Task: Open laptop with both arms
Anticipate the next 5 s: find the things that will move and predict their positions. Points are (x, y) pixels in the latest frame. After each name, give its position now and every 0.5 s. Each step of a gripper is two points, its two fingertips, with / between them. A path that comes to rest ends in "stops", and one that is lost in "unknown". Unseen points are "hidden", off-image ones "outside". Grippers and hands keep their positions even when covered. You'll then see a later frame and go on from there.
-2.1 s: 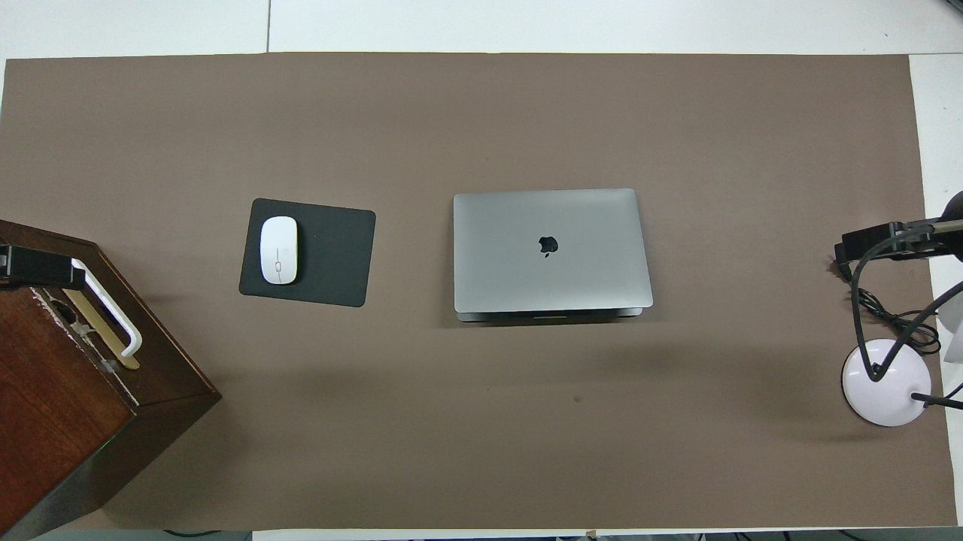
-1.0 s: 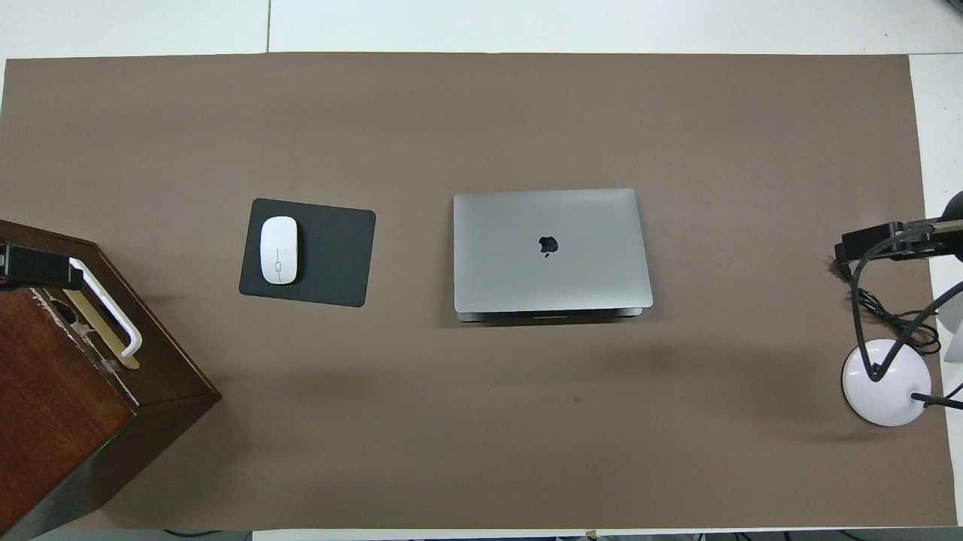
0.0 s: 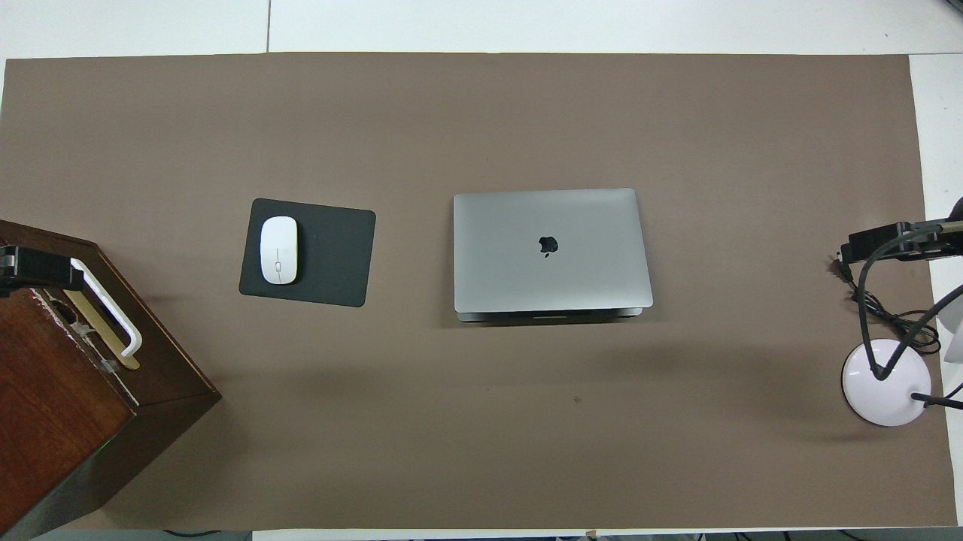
robot's left gripper: (74, 280)/(1, 287) (47, 276)/(31, 277) (30, 255)/(30, 256) (23, 213)/(22, 213) (50, 185)/(50, 185) (135, 209)/(135, 209) (209, 256)/(208, 256) (271, 284)/(271, 284) (327, 305)/(326, 305) (380, 314)/(379, 313) (413, 320)/(413, 320)
robot's right gripper: (925, 250)/(848, 253) (920, 245)/(854, 252) (895, 250)/(849, 254) (890, 259)/(821, 260) (833, 263)/(769, 256) (773, 280)/(715, 263) (715, 296)/(662, 274) (657, 314)/(609, 287) (624, 322)/(587, 289) (594, 326)/(560, 294) (582, 327)/(550, 295)

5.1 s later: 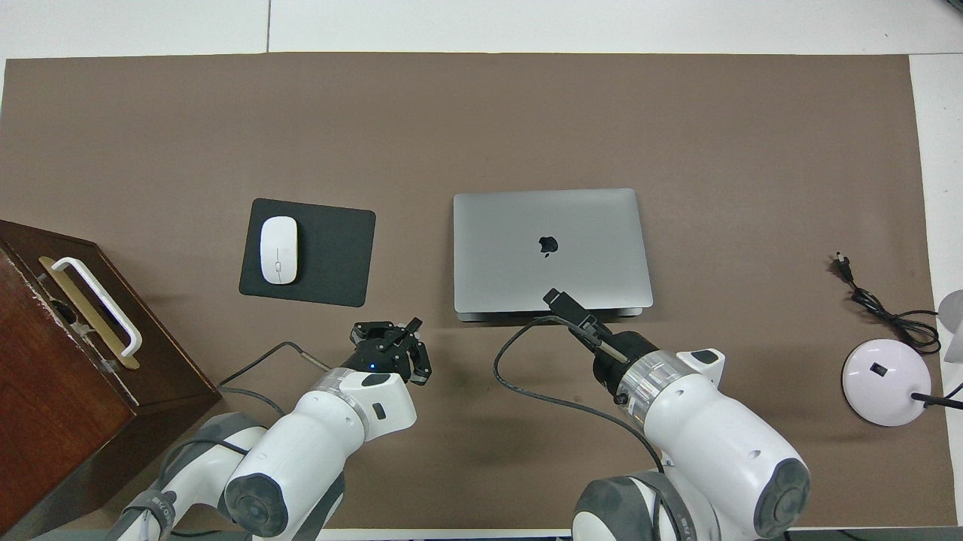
robot's left gripper: (417, 321)/(417, 321) (434, 326)/(434, 326) (440, 323)/(440, 323) (454, 317)/(454, 317) (463, 306)/(462, 306) (468, 301)/(467, 300) stops
robot's right gripper: (582, 327)/(550, 295) (582, 327)/(552, 294) (570, 335)/(542, 301) (566, 337)/(538, 303) (562, 333)/(534, 300) (559, 330)/(530, 296) (552, 323)/(524, 289) (548, 315)/(520, 280) (550, 306)/(522, 271) stops

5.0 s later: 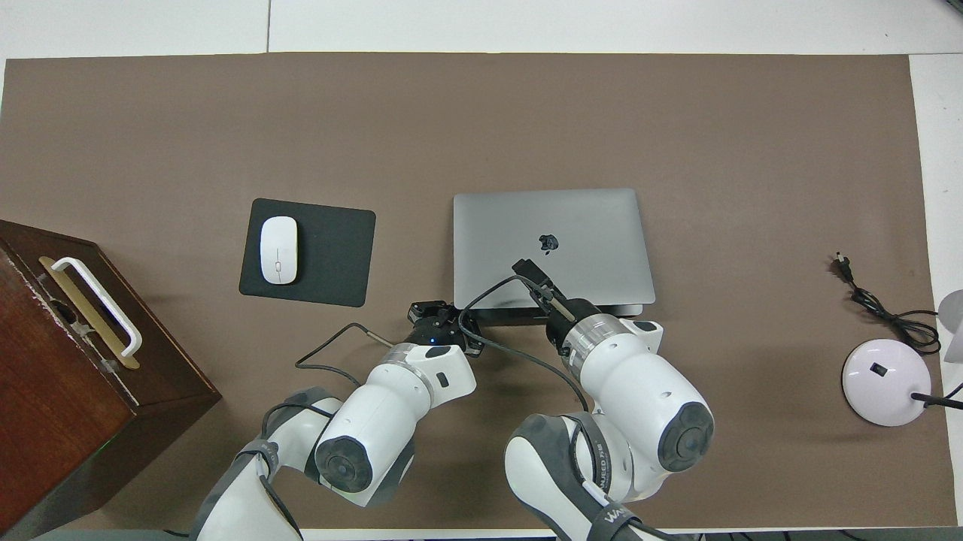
robot's right gripper: (546, 301)/(519, 265) (546, 299)/(519, 263) (532, 275)/(505, 236) (523, 254)/(497, 212) (510, 242)/(484, 198) (507, 235)/(479, 189) (537, 206)/(504, 159) (560, 184)/(523, 136) (573, 169)/(535, 122) (582, 164)/(542, 118) (585, 165)/(545, 120)

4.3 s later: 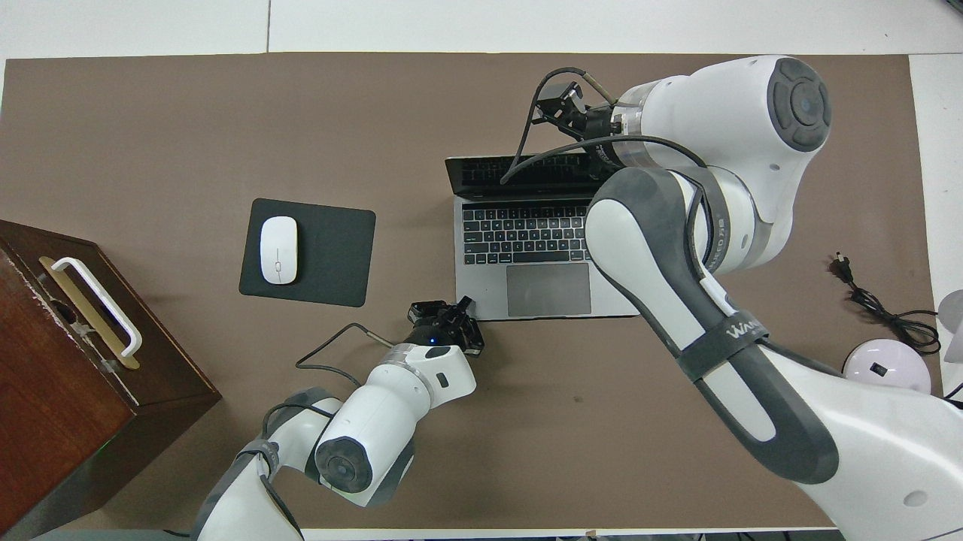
robot's left gripper: (468, 299)/(467, 299) (468, 299)/(467, 299) (468, 299)/(467, 299) (468, 299)/(467, 299) (462, 294)/(462, 294) (457, 283)/(456, 283) (444, 280)/(443, 279) (409, 263)/(409, 263) (324, 244)/(323, 244) (209, 244)/(208, 244) (81, 251)/(80, 251)
robot's right gripper: (577, 165)/(538, 119) (585, 163)/(545, 118) (581, 177)/(539, 134) (633, 187)/(581, 154) (727, 179)/(664, 166) (830, 173)/(762, 172) (896, 174)/(822, 176) (913, 191)/(838, 190) (911, 203)/(836, 200) stops

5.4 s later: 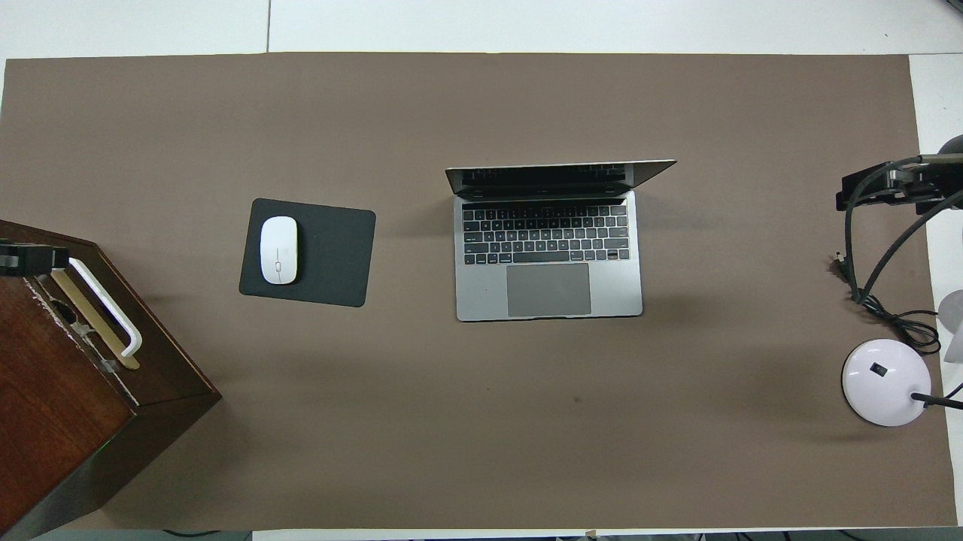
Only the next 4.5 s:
robot's left gripper: (57, 255)/(23, 253) (48, 228)/outside (59, 215)/outside (54, 222)/outside (36, 224)/outside (42, 217)/outside (43, 218)/outside (40, 224)/outside (49, 248)/outside (48, 249)/outside

